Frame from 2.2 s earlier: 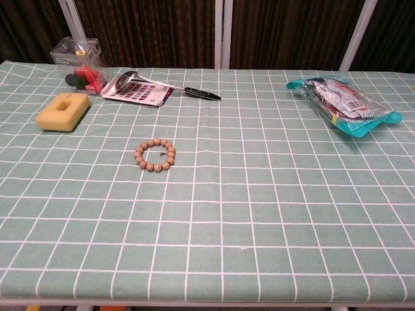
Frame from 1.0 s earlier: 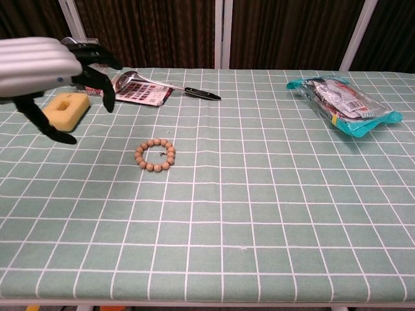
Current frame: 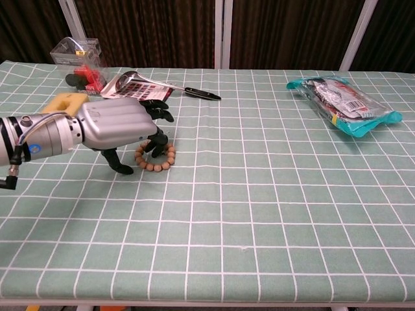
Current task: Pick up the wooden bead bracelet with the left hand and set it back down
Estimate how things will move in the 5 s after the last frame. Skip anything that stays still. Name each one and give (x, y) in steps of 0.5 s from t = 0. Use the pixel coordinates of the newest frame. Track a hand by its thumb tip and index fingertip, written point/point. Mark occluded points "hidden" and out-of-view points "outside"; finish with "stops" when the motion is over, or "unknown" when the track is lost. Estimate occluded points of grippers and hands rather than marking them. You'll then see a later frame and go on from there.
wooden bead bracelet: (155, 155) (156, 155) (157, 157) (159, 135) (155, 93) (148, 91) (141, 99) (135, 102) (134, 105) (131, 107) (127, 105)
left robot hand: (132, 172)/(154, 155) (141, 169)/(151, 161) (149, 163)/(153, 155) (151, 126)/(154, 121) (141, 77)/(150, 78) (138, 74)/(146, 76) (137, 84)/(141, 92) (136, 87)/(136, 101) (135, 87)/(135, 104) (135, 88)/(133, 106) (116, 64)/(129, 105)

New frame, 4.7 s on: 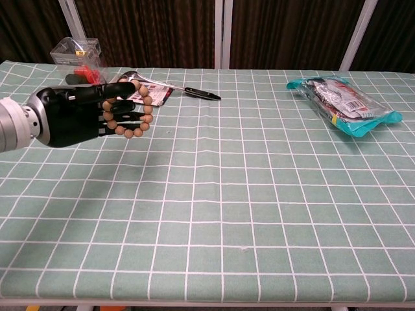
wooden bead bracelet: (128, 108) (127, 103) (128, 108) (129, 117) (129, 119) (127, 118) (126, 118) (132, 117) (135, 114) (137, 117) (137, 119)
left robot hand: (134, 88)/(132, 106) (104, 48)/(127, 104) (115, 56)/(115, 118) (122, 69)/(112, 125) (130, 91)/(112, 126) (130, 93)/(110, 125) (125, 89)/(109, 125) (126, 93)/(120, 126) (119, 79)/(123, 124) (126, 90)/(123, 126) (131, 98)/(124, 128)

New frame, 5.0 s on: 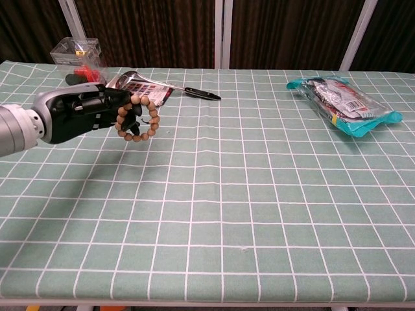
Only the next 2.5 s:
wooden bead bracelet: (137, 119) (140, 123) (143, 118) (143, 111) (132, 135) (123, 148)
left robot hand: (131, 98)/(124, 128) (130, 106)/(127, 129) (121, 95)/(143, 109) (117, 78)/(153, 101) (106, 72)/(119, 89) outside

